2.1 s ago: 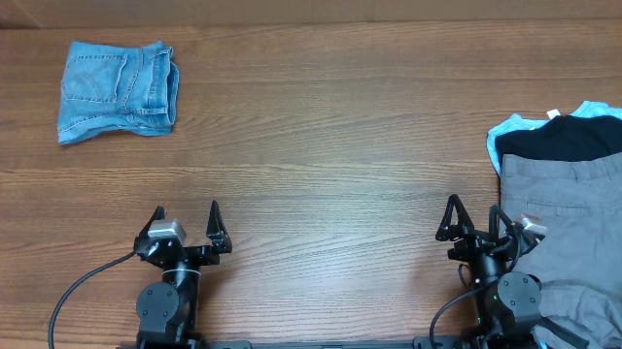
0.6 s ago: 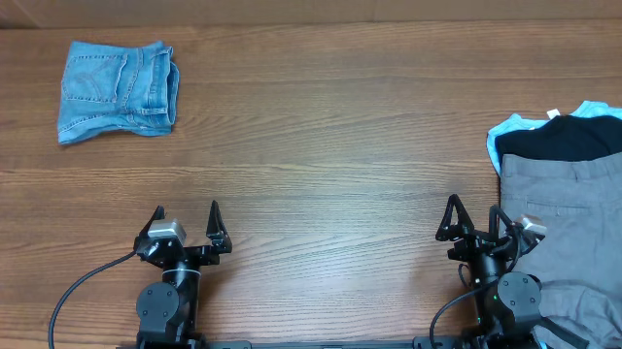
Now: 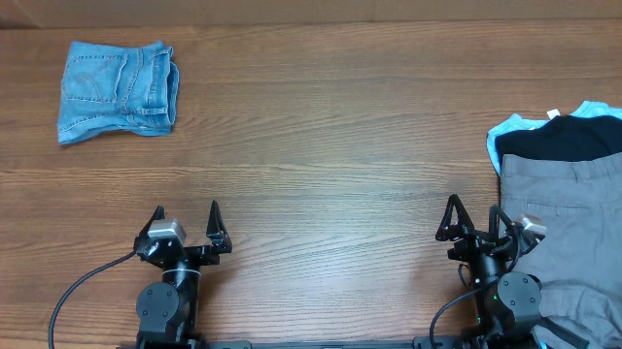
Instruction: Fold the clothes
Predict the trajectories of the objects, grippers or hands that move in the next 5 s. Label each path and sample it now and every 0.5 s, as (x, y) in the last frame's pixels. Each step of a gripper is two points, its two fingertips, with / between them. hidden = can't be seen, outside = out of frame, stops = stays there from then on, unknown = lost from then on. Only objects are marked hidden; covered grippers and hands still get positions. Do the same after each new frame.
gray shorts: (573, 248) (573, 248) (573, 248) (573, 248) (573, 248) (573, 248) (573, 248) (574, 248) (578, 242) (572, 226) (515, 214)
robot's left gripper: (163, 208)/(213, 202) (180, 200)/(229, 203) (166, 179)/(224, 188) (172, 153)/(229, 153) (182, 160)/(237, 157) (183, 159)/(237, 156) (183, 157)/(237, 154) (183, 157)/(237, 154) (183, 157)/(237, 154) (183, 156)/(237, 154) (172, 149)/(228, 146)
robot's right gripper: (452, 197)/(492, 208) (442, 199)/(481, 203) (439, 200)/(485, 191) (435, 149)/(490, 153) (433, 132)/(485, 141) (502, 148)/(539, 173) (497, 168)/(522, 184) (517, 178)/(518, 179) (542, 151)/(543, 152) (553, 114)/(553, 114) (364, 73)/(373, 73)

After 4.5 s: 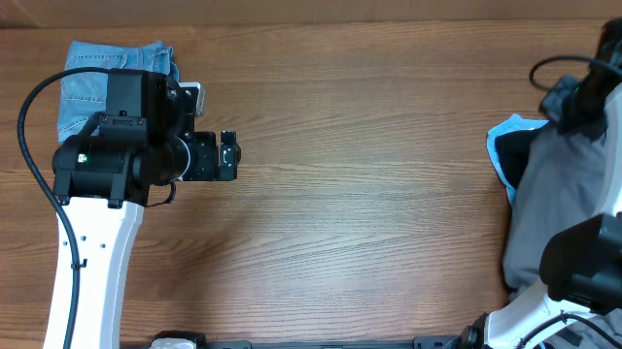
gray shorts: (575, 227) (519, 215) (463, 202) (406, 190) (405, 190) (382, 190) (302, 188) (302, 188) (302, 188) (273, 179) (268, 177)
robot's left gripper: (183, 156)/(237, 154) (176, 151)/(231, 148) (164, 131)/(222, 131) (233, 136)/(278, 144) (252, 154)/(273, 159) (224, 171)/(224, 171) (141, 157)/(158, 149) (228, 104)/(236, 104) (255, 120)/(255, 120) (196, 121)/(196, 121) (185, 69)/(199, 67)
robot's right gripper: (552, 121)/(553, 121) (384, 66)/(387, 66) (343, 63)/(398, 60) (483, 53)/(549, 71) (486, 53)/(553, 73) (486, 55)/(553, 74) (454, 85)/(514, 102) (434, 103)/(484, 119) (434, 110)/(484, 127) (430, 108)/(484, 126) (412, 124)/(460, 138)

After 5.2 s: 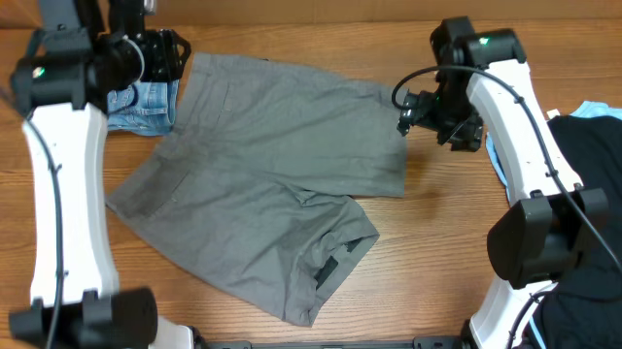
gray shorts: (267, 176) (267, 176) (267, 174) (285, 172) (304, 170) (308, 169) (310, 169) (315, 165) stops
robot's left gripper: (164, 52)/(188, 51) (162, 84)/(187, 81) (165, 99)/(190, 96) (176, 99)/(208, 97) (167, 103)/(204, 100) (165, 140)/(201, 136) (194, 208)/(218, 203) (196, 223)/(216, 219) stops
robot's right gripper: (404, 136)/(451, 149) (386, 163)/(410, 170) (411, 149)/(411, 150) (445, 117)/(472, 133) (439, 149)/(467, 166) (403, 204)/(427, 222) (401, 209)/(414, 224) (425, 188)/(425, 188) (435, 170)/(446, 187) (422, 204)/(437, 218) (416, 223)/(416, 223)

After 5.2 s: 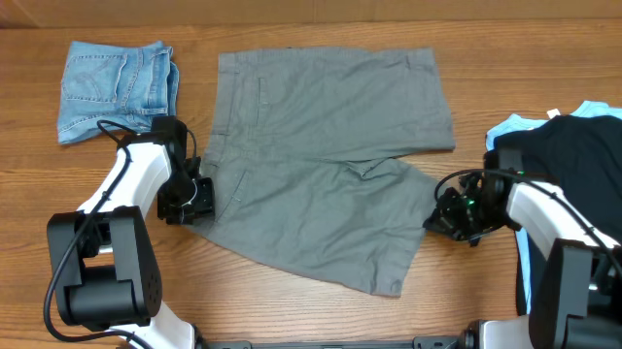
gray shorts: (317, 164) (317, 164) (317, 164) (317, 164) (317, 164) (317, 164) (317, 164) (320, 163) (325, 156) (328, 151) (331, 150)
robot's left gripper: (192, 223)/(212, 218) (191, 222)/(213, 217) (192, 220)/(212, 215) (191, 219)/(212, 214) (186, 202)/(205, 198) (177, 162)/(198, 157) (176, 161)/(198, 155) (170, 164)/(194, 158) (170, 181)/(193, 175) (186, 215)/(207, 205) (211, 248)/(223, 240)
robot's right gripper: (426, 225)/(426, 225) (433, 224)/(448, 238) (398, 261)/(411, 270) (401, 285)/(404, 287) (423, 264)/(437, 278) (393, 286)/(415, 301) (386, 290)/(402, 302) (416, 296)/(416, 296) (428, 259)/(428, 259) (453, 227)/(453, 227) (453, 226)/(454, 226)

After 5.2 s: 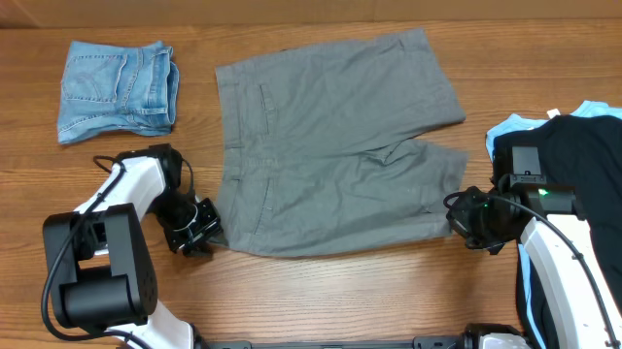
gray shorts: (331, 149) (331, 149) (329, 152) (325, 157) (325, 156) (325, 147) (320, 137) (310, 130) (307, 130) stops
robot's left gripper: (212, 256)/(226, 245) (216, 243)/(220, 239) (218, 251)/(218, 251) (208, 277)/(208, 277) (202, 239)/(202, 239) (190, 177)/(190, 177) (179, 155)/(179, 155) (171, 138)/(172, 137) (148, 133)/(175, 109) (154, 169)/(191, 144) (179, 190)/(215, 167)
robot's right gripper: (453, 226)/(454, 226) (453, 226)/(454, 227) (460, 221)/(460, 221) (495, 177)/(495, 177) (473, 110)/(474, 110) (443, 66)/(443, 66) (425, 60)/(425, 60) (413, 56)/(414, 56) (405, 43)/(424, 57) (422, 108)/(448, 122) (410, 147)/(416, 149)

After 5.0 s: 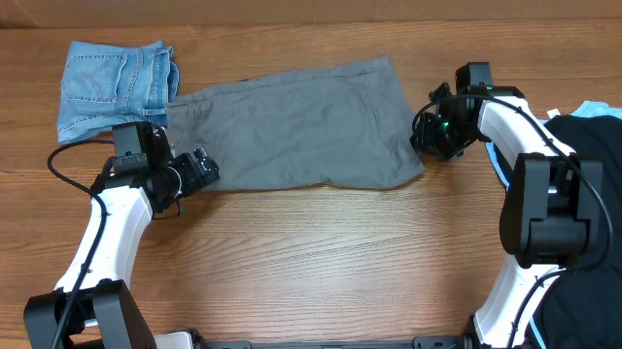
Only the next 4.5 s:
gray shorts: (303, 129) (305, 146) (307, 148) (307, 148) (307, 148) (309, 147) (323, 146) (329, 145) stops
robot's left gripper: (179, 190)/(215, 167) (182, 199)/(218, 176) (186, 205)/(223, 182) (187, 207)/(223, 183) (187, 206)/(223, 183) (187, 206)/(223, 183) (187, 205)/(223, 182) (187, 211)/(225, 190) stops
robot's right gripper: (410, 147)/(416, 149) (426, 182)/(434, 186) (402, 144)/(416, 150) (399, 150)/(409, 153) (402, 151)/(414, 155) (407, 155)/(407, 155) (429, 144)/(429, 145) (435, 115)/(448, 121) (425, 94)/(440, 101) (417, 103)/(429, 109)

